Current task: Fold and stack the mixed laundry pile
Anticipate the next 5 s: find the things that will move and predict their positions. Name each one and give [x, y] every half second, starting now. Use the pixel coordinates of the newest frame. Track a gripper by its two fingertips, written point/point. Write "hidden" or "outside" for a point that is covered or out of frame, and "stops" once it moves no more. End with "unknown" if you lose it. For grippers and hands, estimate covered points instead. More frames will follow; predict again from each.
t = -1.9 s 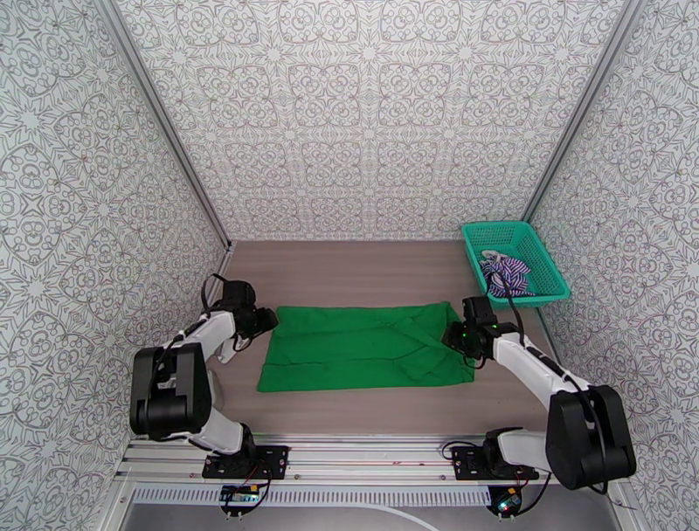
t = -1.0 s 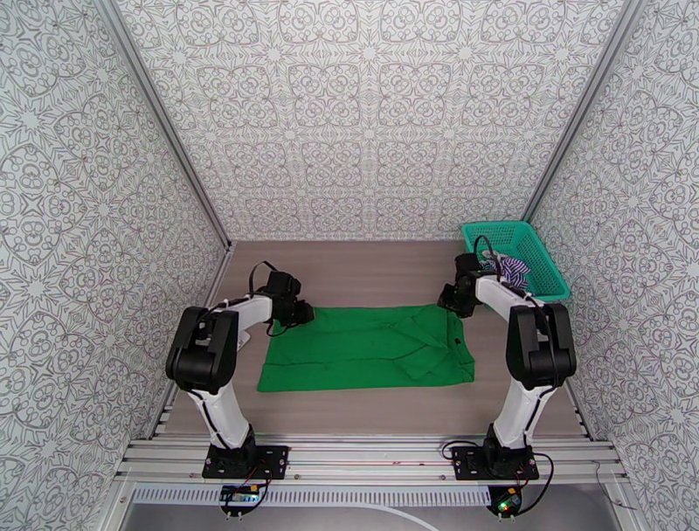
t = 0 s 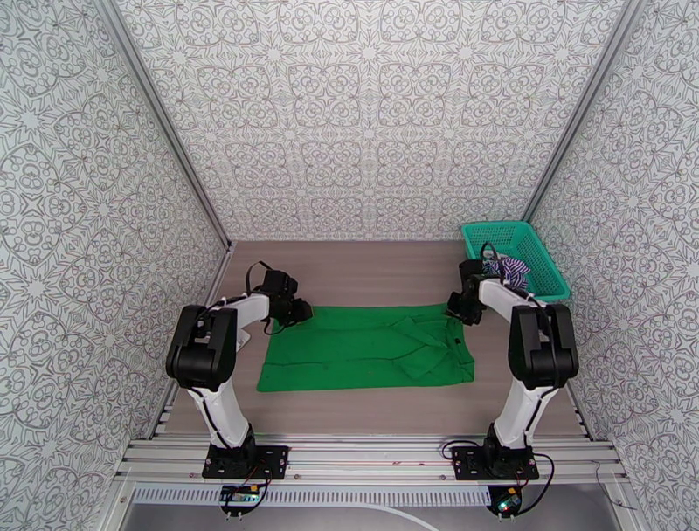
green shirt: [366, 347] [366, 347] [365, 347] [366, 347] [368, 344] [371, 342] [373, 342] [375, 346] [379, 345] [385, 341] [388, 340]
left gripper: [310, 314]/[306, 320] [303, 314]/[300, 319] [296, 307]/[293, 313] [296, 304]/[293, 313] [303, 324]/[302, 335] [310, 343]/[311, 356] [318, 358]/[321, 371] [332, 367]/[333, 378] [341, 351]/[341, 361] [348, 319]/[348, 330] [355, 285]/[355, 296]
right gripper: [448, 309]/[450, 314] [442, 305]/[444, 309] [441, 297]/[444, 304] [442, 287]/[445, 297] [431, 280]/[435, 288] [421, 274]/[425, 279] [415, 274]/[420, 278] [416, 287]/[420, 291] [418, 285]/[422, 291] [421, 273]/[425, 282] [425, 298]/[428, 308]

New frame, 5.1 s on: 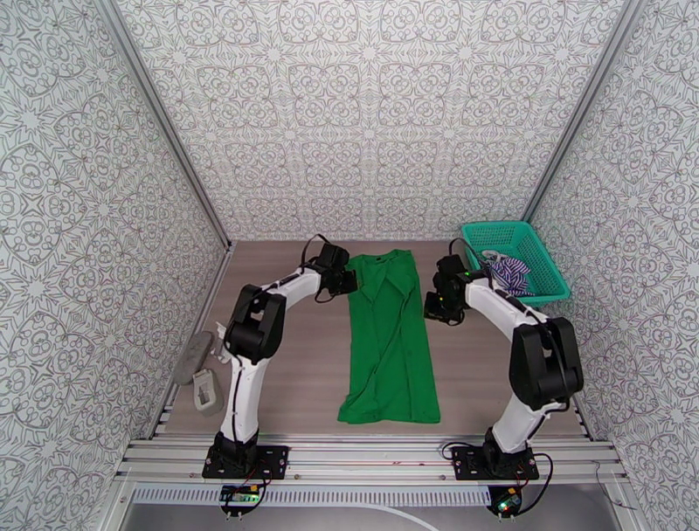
green shirt: [388, 340] [382, 335] [380, 333] [380, 333] [380, 333] [380, 333] [380, 331] [381, 326] [381, 310] [380, 297] [380, 295]
left gripper: [356, 278]/[356, 288] [352, 268]/[352, 274] [350, 266]/[349, 276] [333, 328]/[331, 340] [334, 380]/[326, 394] [339, 394]/[325, 408] [341, 392]/[328, 404] [340, 376]/[336, 384] [343, 339]/[342, 345] [346, 301]/[346, 306] [346, 284]/[345, 290]
right gripper: [426, 308]/[429, 318] [416, 329]/[417, 336] [417, 358]/[423, 367] [422, 388]/[441, 399] [419, 397]/[441, 409] [418, 399]/[438, 410] [419, 396]/[434, 404] [422, 385]/[427, 391] [420, 344]/[421, 349] [414, 299]/[415, 304] [414, 283]/[416, 289]

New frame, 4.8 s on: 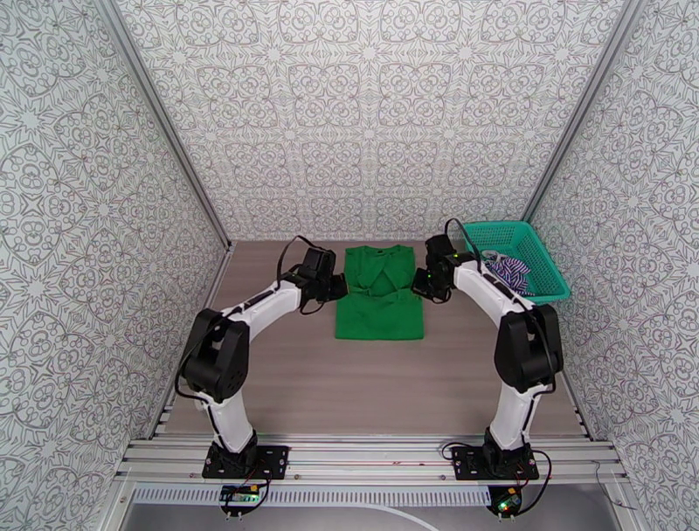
green shirt: [380, 295] [380, 295] [380, 294] [380, 294] [380, 293] [380, 293] [380, 293] [380, 295] [379, 298] [378, 301] [380, 311]
left gripper: [347, 287]/[347, 292] [344, 279]/[341, 286] [340, 270]/[334, 281] [344, 272]/[338, 282] [349, 275]/[343, 286] [343, 301]/[334, 314] [342, 321]/[331, 333] [344, 326]/[334, 335] [341, 330]/[336, 337] [339, 334]/[337, 339] [340, 339]/[339, 345]
right gripper: [413, 286]/[414, 291] [415, 279]/[419, 286] [417, 271]/[425, 282] [418, 273]/[427, 284] [419, 276]/[428, 287] [419, 306]/[432, 319] [417, 326]/[433, 339] [417, 329]/[430, 340] [418, 334]/[426, 342] [419, 338]/[422, 343] [428, 340]/[429, 345]

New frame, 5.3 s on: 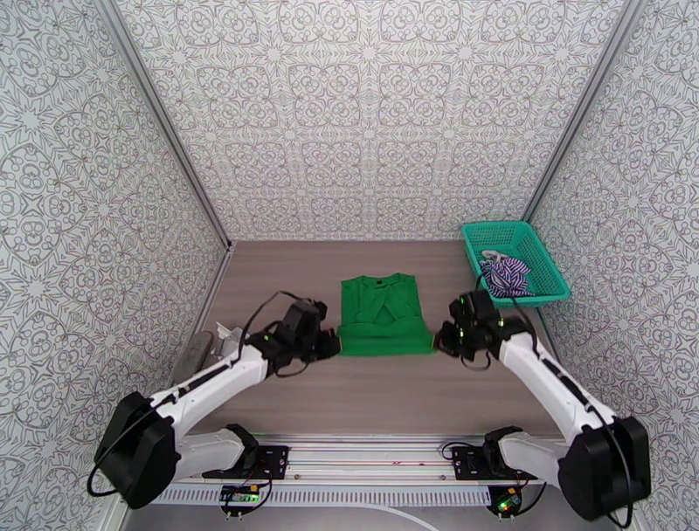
green shirt: [382, 318] [383, 303] [381, 299] stops
left gripper: [341, 343]/[340, 349] [345, 288]/[345, 294] [341, 279]/[336, 287] [336, 269]/[327, 280] [344, 270]/[337, 279] [357, 274]/[354, 280] [355, 268]/[353, 273] [341, 264]/[335, 274] [325, 282]/[316, 294] [309, 305]/[297, 318] [308, 304]/[295, 319]
right gripper: [434, 341]/[435, 346] [427, 286]/[428, 292] [420, 276]/[426, 285] [412, 266]/[423, 278] [409, 269]/[418, 278] [407, 274]/[411, 280] [407, 269]/[410, 274] [400, 262]/[405, 271] [370, 286]/[379, 297] [335, 319]/[347, 329] [340, 320]/[348, 327]

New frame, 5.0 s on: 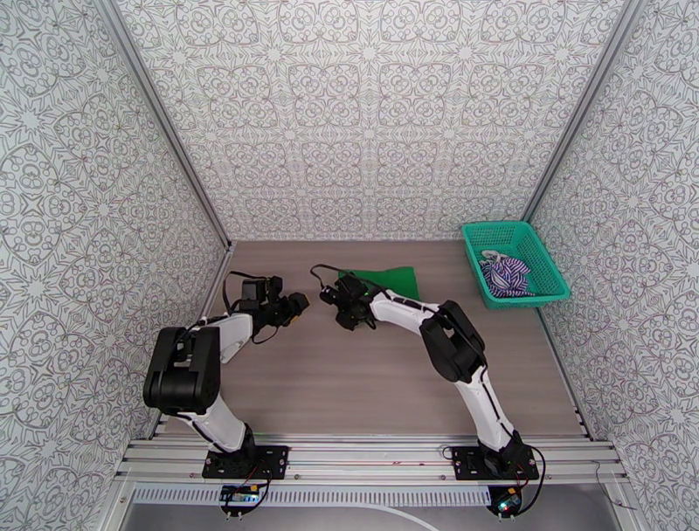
green shirt: [379, 295] [381, 293] [381, 293] [381, 293] [368, 290] [336, 283] [304, 276] [279, 272] [262, 272] [252, 272] [252, 272]
left gripper: [308, 304]/[295, 319] [329, 305]/[317, 323] [346, 299]/[337, 318] [350, 291]/[342, 309] [341, 281]/[334, 297] [311, 269]/[306, 281] [282, 257]/[279, 264] [260, 248]/[257, 255] [248, 243]/[242, 252] [272, 250]/[266, 261] [347, 278]/[346, 286]
right gripper: [340, 320]/[348, 327] [354, 298]/[359, 305] [354, 303]/[359, 309] [354, 300]/[360, 307] [358, 296]/[364, 305] [367, 291]/[373, 301] [376, 285]/[382, 297] [381, 282]/[386, 295] [383, 279]/[387, 292] [413, 271]/[418, 282] [484, 255]/[493, 262]

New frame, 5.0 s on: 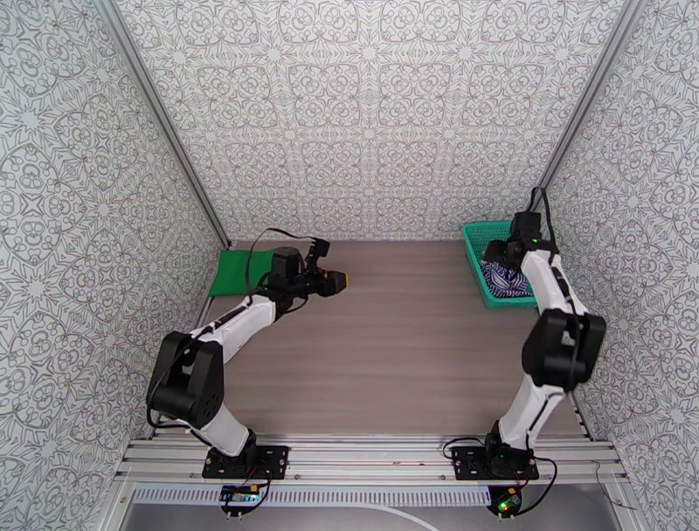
purple and white striped top: [505, 274] [498, 271] [492, 268] [469, 276] [421, 301] [401, 320] [400, 326] [400, 326] [397, 319] [393, 309] [395, 255]
left gripper: [347, 278]/[346, 286] [346, 281]/[345, 290] [345, 285]/[345, 294] [342, 295]/[342, 304] [336, 313]/[336, 323] [345, 335]/[343, 346] [359, 341]/[356, 352] [353, 322]/[351, 332] [343, 302]/[342, 309] [337, 286]/[337, 292] [295, 261]/[296, 269]
right gripper: [484, 255]/[493, 262] [485, 246]/[490, 254] [486, 238]/[488, 245] [462, 239]/[463, 247] [403, 256]/[404, 264] [397, 280]/[400, 291] [434, 301]/[439, 311] [447, 298]/[454, 307] [445, 287]/[451, 293] [444, 278]/[448, 282] [491, 224]/[489, 233]

